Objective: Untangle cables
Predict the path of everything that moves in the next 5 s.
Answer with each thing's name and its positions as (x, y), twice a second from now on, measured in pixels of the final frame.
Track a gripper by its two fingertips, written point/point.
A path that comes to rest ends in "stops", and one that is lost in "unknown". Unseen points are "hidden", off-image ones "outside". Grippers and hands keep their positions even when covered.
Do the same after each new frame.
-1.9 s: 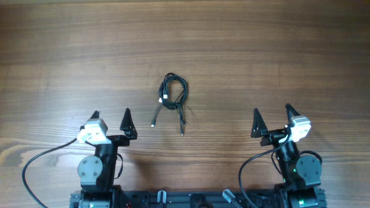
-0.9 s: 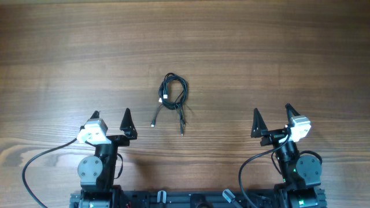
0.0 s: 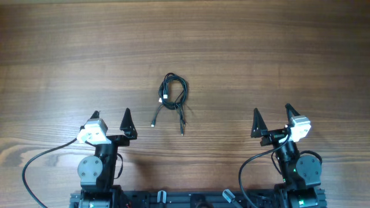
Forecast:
black cable bundle: (173, 96) (173, 96) (173, 96) (173, 96) (173, 96) (173, 96) (173, 96) (173, 96) (174, 96) (175, 92) (179, 71)
robot's left gripper: (97, 112)/(126, 109) (97, 111)/(126, 109) (110, 119)/(137, 118) (99, 89)/(130, 82) (111, 73)/(135, 65) (137, 85)/(137, 85) (149, 87)/(158, 85) (154, 91)/(165, 88) (162, 96)/(168, 95) (164, 94)/(165, 94) (172, 65)/(173, 65)
robot's right gripper: (257, 109)/(286, 104) (257, 109)/(286, 104) (257, 109)/(286, 104) (256, 109)/(286, 104) (256, 109)/(286, 104) (256, 109)/(286, 104) (256, 109)/(286, 104) (256, 109)/(286, 104) (257, 109)/(286, 104) (257, 108)/(289, 100) (272, 77)/(316, 62)

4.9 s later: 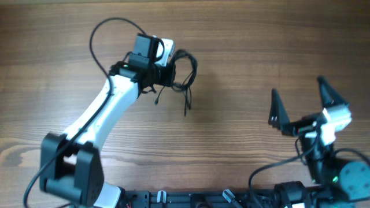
black cable bundle: (180, 76) (174, 52) (177, 57) (186, 62) (190, 65) (192, 64) (194, 64) (196, 65) (200, 66) stops
robot's left gripper: (171, 73)/(172, 73) (163, 50)/(164, 51) (168, 55)/(168, 55) (179, 61)/(180, 61) (181, 61)/(181, 62) (177, 57)/(186, 66) (177, 42)/(183, 47) (187, 53)/(191, 53) (176, 43)/(180, 44) (178, 54)/(188, 56) (189, 61)/(190, 61)
robot's right gripper: (274, 87)/(318, 75) (244, 43)/(276, 26) (205, 59)/(215, 53) (198, 54)/(202, 52) (200, 51)/(203, 51) (202, 50)/(203, 50) (205, 53)/(206, 53) (206, 53)/(206, 53) (211, 56)/(212, 56) stops

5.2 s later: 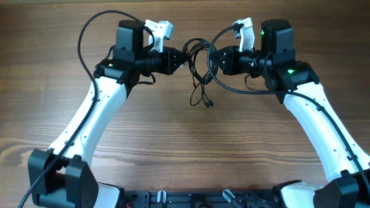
black cable bundle: (201, 66) (196, 67) (192, 67) (188, 64) (189, 68) (190, 71) (190, 72) (190, 73) (190, 71) (187, 67) (182, 66)
robot's left gripper: (184, 56)/(184, 56) (164, 37)/(164, 37) (160, 58)/(160, 58) (153, 70)/(158, 70) (145, 54)/(166, 52) (169, 50)/(177, 60) (182, 57)/(188, 64) (183, 59)/(183, 60) (180, 60)/(180, 60) (174, 58)/(174, 58) (171, 57)/(171, 57)
robot's right gripper: (211, 56)/(212, 56) (210, 56)/(211, 56) (205, 56)/(206, 56) (200, 53)/(200, 53) (199, 57)/(200, 57) (198, 60)/(199, 59) (198, 61)/(198, 61) (198, 61)/(198, 61) (199, 59)/(204, 59) (202, 55)/(212, 54) (192, 67)/(204, 65)

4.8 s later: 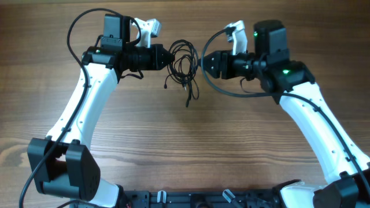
robot's left gripper: (172, 57)/(172, 57) (170, 57)/(170, 57) (168, 57)/(168, 57) (168, 57)/(168, 57) (170, 55)/(170, 55) (170, 66)/(170, 66) (177, 68)/(177, 68) (178, 67)/(178, 67) (178, 66)/(178, 66) (177, 57)/(177, 57) (176, 59)/(176, 59)
robot's right gripper: (199, 62)/(210, 61) (188, 72)/(200, 71) (194, 86)/(203, 87) (192, 87)/(202, 88) (195, 81)/(195, 81) (190, 51)/(190, 51) (190, 55)/(190, 55) (186, 61)/(196, 63) (193, 78)/(209, 81) (197, 78)/(211, 81) (202, 58)/(202, 58)

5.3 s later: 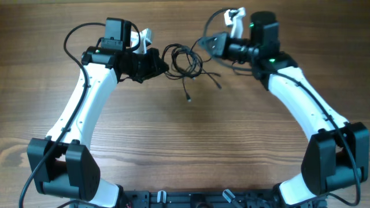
black cable bundle: (186, 64) (187, 65) (166, 74) (164, 75) (171, 71) (170, 67) (167, 64) (166, 63) (167, 63) stops
robot's left gripper: (167, 68)/(167, 68) (156, 79)/(156, 79) (125, 79)/(125, 79) (134, 76)/(134, 76) (157, 65)/(158, 65) (144, 56)/(144, 56) (148, 56)/(148, 56) (153, 57)/(153, 57) stops
robot's right gripper: (200, 41)/(201, 41) (230, 33)/(231, 33) (235, 33)/(235, 33) (232, 44)/(232, 46) (200, 66)/(209, 69) (188, 73)/(200, 74) (197, 65)/(210, 65) (192, 72)/(203, 70) (189, 78)/(198, 73) (184, 79)/(192, 69) (196, 69)/(205, 61)

